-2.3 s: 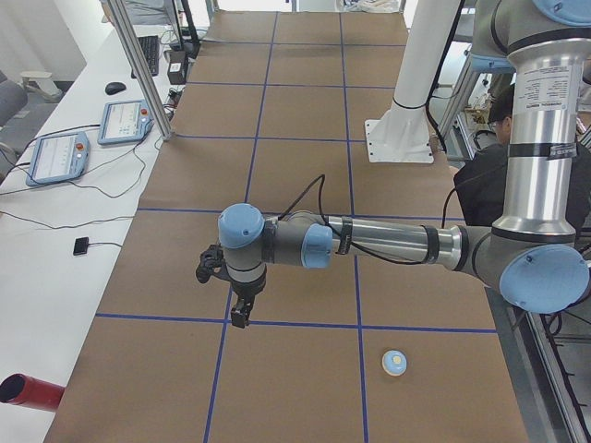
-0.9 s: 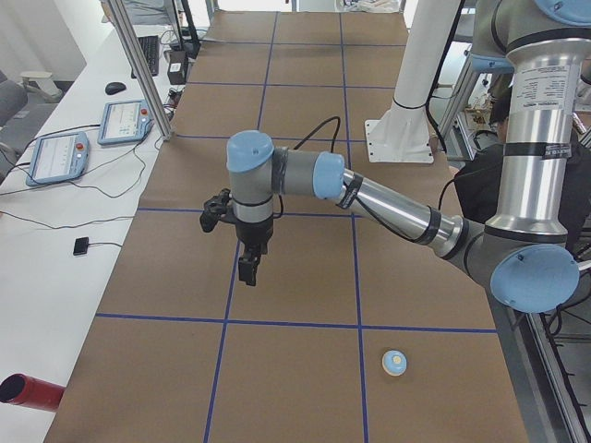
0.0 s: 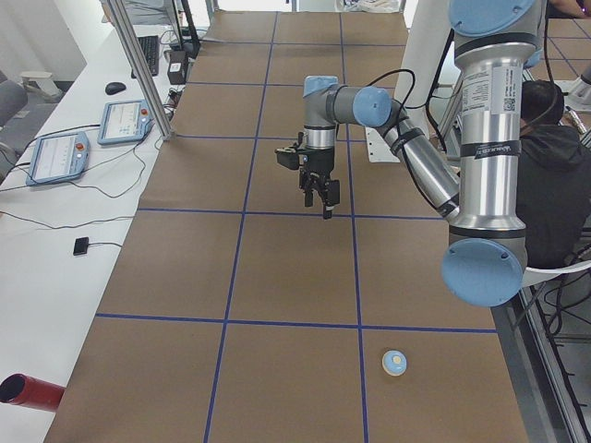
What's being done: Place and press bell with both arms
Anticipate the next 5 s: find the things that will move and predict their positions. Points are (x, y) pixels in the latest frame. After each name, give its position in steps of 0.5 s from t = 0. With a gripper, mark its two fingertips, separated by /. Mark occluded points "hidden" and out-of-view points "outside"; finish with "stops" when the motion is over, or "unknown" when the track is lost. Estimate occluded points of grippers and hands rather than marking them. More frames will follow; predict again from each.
robot's left gripper: (326, 219)/(309, 208) (364, 244)/(339, 240) (385, 289)/(355, 286) (396, 333)/(363, 331) (400, 338)/(368, 337) (401, 345)/(370, 344) (409, 348)/(377, 348) (408, 353)/(377, 353) (410, 356)/(379, 355) (412, 361)/(381, 361) (414, 365)/(382, 364)

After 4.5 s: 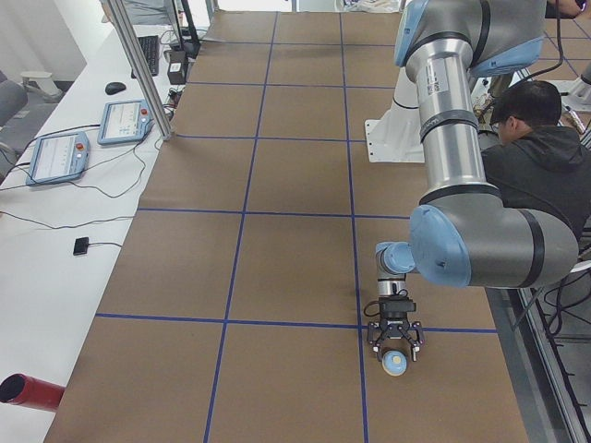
small blue bell: (394, 363) (396, 363) (398, 364) (405, 365) (408, 365) (402, 353) (381, 325) (327, 289) (283, 230) (249, 162) (246, 142)
robot's left gripper: (412, 361)/(381, 361) (414, 365)/(382, 364) (417, 365)/(386, 364) (416, 369)/(394, 368) (420, 371)/(397, 370) (425, 351)/(400, 350) (406, 331)/(382, 331) (319, 285)/(301, 281) (263, 219)/(252, 211) (240, 154)/(239, 143) (240, 132)/(245, 121)

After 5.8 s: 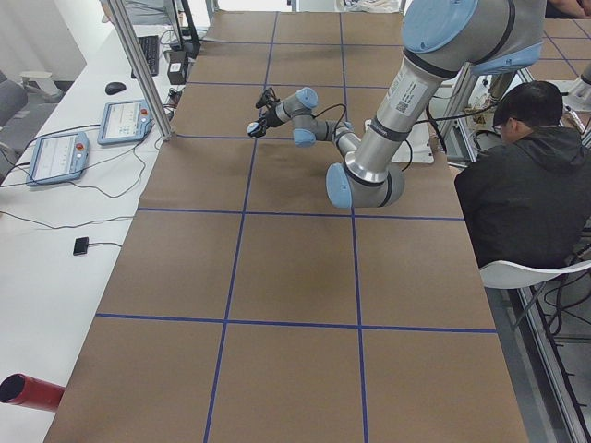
small blue bell: (255, 129) (258, 132) (259, 132) (260, 132) (263, 134) (265, 136) (267, 138) hidden (267, 138) stops
robot's left gripper: (252, 134)/(257, 125) (254, 136)/(259, 127) (254, 136)/(260, 127) (256, 137)/(262, 127) (256, 137)/(264, 124) (251, 131)/(259, 118) (230, 137)/(239, 123) (215, 156)/(225, 142) (209, 191)/(222, 176) (210, 212)/(225, 196) (211, 214)/(227, 198)
robot's right gripper: (289, 8)/(287, 2) (288, 8)/(287, 2) (288, 7)/(286, 2) (288, 7)/(286, 2) (288, 7)/(286, 1) (285, 6)/(284, 1) (270, 19)/(270, 12) (256, 51)/(259, 44) (255, 78)/(258, 71) (253, 99)/(254, 99) (260, 115)/(260, 115)

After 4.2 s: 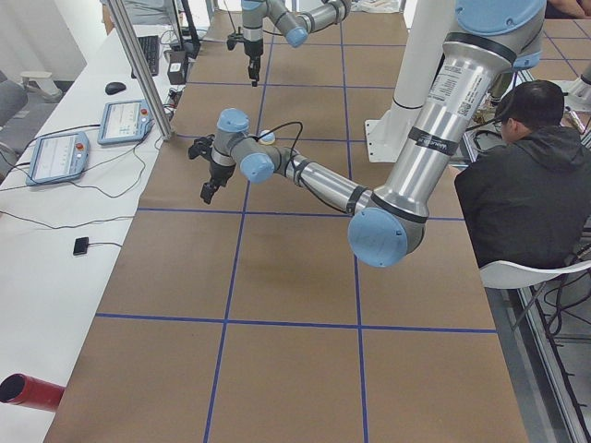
robot's left gripper: (208, 202)/(223, 187) (211, 213)/(227, 198) (212, 213)/(227, 197) (212, 212)/(227, 197) (212, 213)/(227, 197) (212, 213)/(227, 198) (212, 214)/(227, 198) (212, 214)/(227, 198) (213, 217)/(228, 201) (209, 244)/(227, 225) (209, 276)/(228, 254)
robot's right gripper: (255, 87)/(257, 82) (255, 107)/(255, 107) (263, 119)/(263, 119) (261, 125)/(261, 125) (261, 129)/(261, 129) (262, 132)/(262, 132) (263, 132)/(263, 132) (261, 130)/(261, 130) (253, 108)/(254, 103) (255, 70)/(255, 60) (264, 38)/(261, 30)

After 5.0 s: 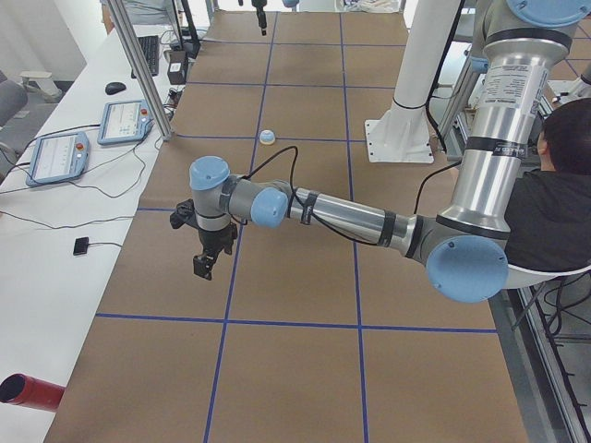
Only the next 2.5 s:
robot's left gripper: (209, 277)/(228, 254) (229, 323)/(247, 294) (251, 332)/(266, 300) stops
robot's right gripper: (264, 38)/(262, 30) (281, 17)/(278, 10) (285, 12)/(283, 5) (292, 5)/outside (299, 5)/outside (299, 8)/(300, 1)

